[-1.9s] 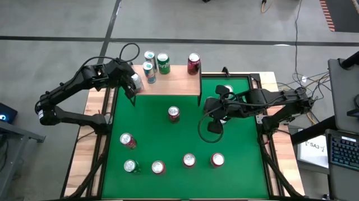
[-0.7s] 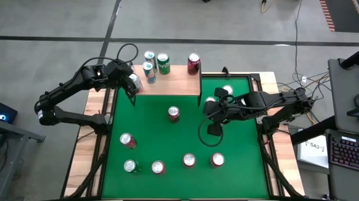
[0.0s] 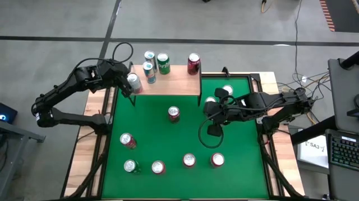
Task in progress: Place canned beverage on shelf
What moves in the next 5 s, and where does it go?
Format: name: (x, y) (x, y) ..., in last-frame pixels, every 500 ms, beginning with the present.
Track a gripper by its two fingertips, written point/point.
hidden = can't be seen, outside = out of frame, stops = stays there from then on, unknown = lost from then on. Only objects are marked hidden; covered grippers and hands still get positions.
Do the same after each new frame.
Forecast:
robot's left gripper: (127, 76)/(127, 76) (129, 82)/(129, 82) (130, 82)/(130, 82) (133, 75)/(133, 75) (133, 76)/(133, 76) (132, 77)/(132, 77) (132, 77)/(132, 77) (131, 70)/(131, 70) (131, 70)/(131, 70) (134, 72)/(134, 72) (134, 76)/(134, 76)
robot's right gripper: (203, 112)/(203, 112) (203, 113)/(203, 113) (202, 113)/(202, 113) (202, 113)/(202, 113) (202, 113)/(202, 113) (202, 113)/(202, 113) (201, 113)/(201, 113) (186, 112)/(186, 111) (164, 97)/(164, 97) (156, 89)/(156, 88) (150, 85)/(151, 84)

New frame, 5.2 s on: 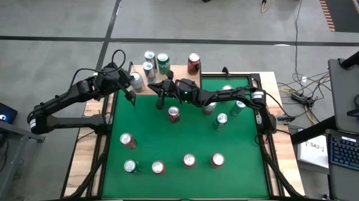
robot's left gripper: (134, 76)/(134, 76) (133, 77)/(133, 77) (133, 77)/(133, 77) (134, 76)/(134, 76) (130, 72)/(130, 72) (139, 86)/(139, 86) (134, 82)/(134, 82) (129, 73)/(129, 73) (131, 78)/(131, 78) (131, 78)/(131, 78) (127, 72)/(127, 72)
robot's right gripper: (148, 85)/(148, 84) (140, 85)/(140, 85) (139, 83)/(140, 83) (141, 81)/(141, 81) (148, 83)/(148, 83) (160, 96)/(160, 96) (175, 111)/(175, 110) (177, 111)/(177, 111) stops

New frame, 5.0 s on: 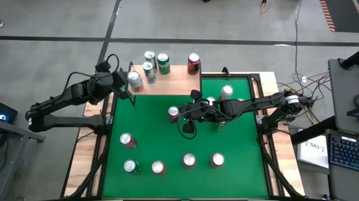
robot's left gripper: (127, 72)/(127, 72) (127, 72)/(127, 72) (130, 76)/(130, 76) (131, 76)/(131, 76) (131, 77)/(131, 77) (131, 78)/(131, 78) (134, 81)/(134, 81) (146, 97)/(146, 97) (148, 98)/(148, 98) stops
robot's right gripper: (178, 109)/(178, 109) (178, 109)/(178, 109) (178, 109)/(178, 109) (178, 109)/(178, 109) (178, 109)/(178, 109) (178, 109)/(178, 109) (178, 109)/(178, 109) (177, 107)/(177, 106) (190, 118)/(190, 118) (221, 122)/(221, 122) (225, 119)/(226, 119)

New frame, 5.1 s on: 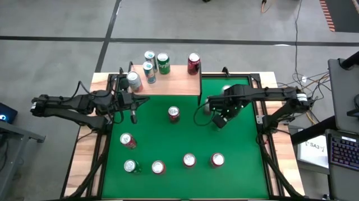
green soda can: (220, 122) (220, 122) (220, 122) (220, 122) (220, 121) hidden (183, 111) (182, 111) (180, 112) (178, 113) (174, 110)
robot's left gripper: (150, 98)/(150, 98) (150, 98)/(150, 98) (151, 98)/(151, 98) (151, 98)/(151, 98) (151, 98)/(151, 98) (154, 102)/(154, 102) (164, 107)/(165, 110) (173, 106)/(174, 119) (178, 108)/(180, 121) (178, 107)/(180, 119) (178, 106)/(180, 118)
robot's right gripper: (228, 117)/(228, 117) (223, 115)/(226, 113) (217, 122)/(228, 114) (217, 124)/(227, 116) (217, 127)/(226, 120) (212, 121)/(219, 113) (191, 117)/(195, 106) (184, 118)/(186, 106) (182, 119)/(184, 107) (181, 120)/(183, 107) (180, 119)/(183, 104)

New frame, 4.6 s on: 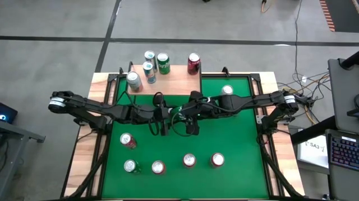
green soda can: (178, 113) (173, 109) (168, 105) (166, 103) (167, 102) (169, 98) (171, 88) (169, 82) (165, 81) (162, 80) (163, 79)
robot's left gripper: (178, 107)/(180, 119) (177, 105)/(179, 117) (164, 102)/(167, 115) (162, 97)/(166, 110) (162, 97)/(167, 109) (160, 94)/(165, 108) (149, 87)/(156, 101) (134, 83)/(142, 97) (128, 80)/(137, 93) stops
robot's right gripper: (181, 120)/(182, 107) (181, 118)/(183, 102) (179, 111)/(182, 94) (167, 112)/(172, 96) (161, 109)/(166, 94) (164, 101)/(170, 89) (169, 86)/(175, 76) (164, 83)/(169, 75) (157, 84)/(162, 75) (158, 83)/(164, 74) (158, 81)/(166, 71)

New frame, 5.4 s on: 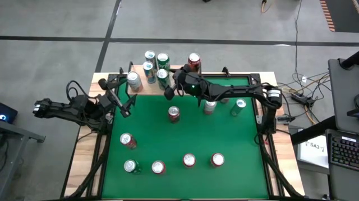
robot's right gripper: (160, 81)/(168, 70) (161, 91)/(165, 83) (165, 85)/(165, 84) (168, 79)/(168, 79) (168, 79)/(168, 79) (169, 77)/(169, 77) (168, 77)/(168, 77) (168, 77)/(168, 77) (167, 78)/(167, 78) (167, 89)/(167, 89) (165, 88)/(165, 88)

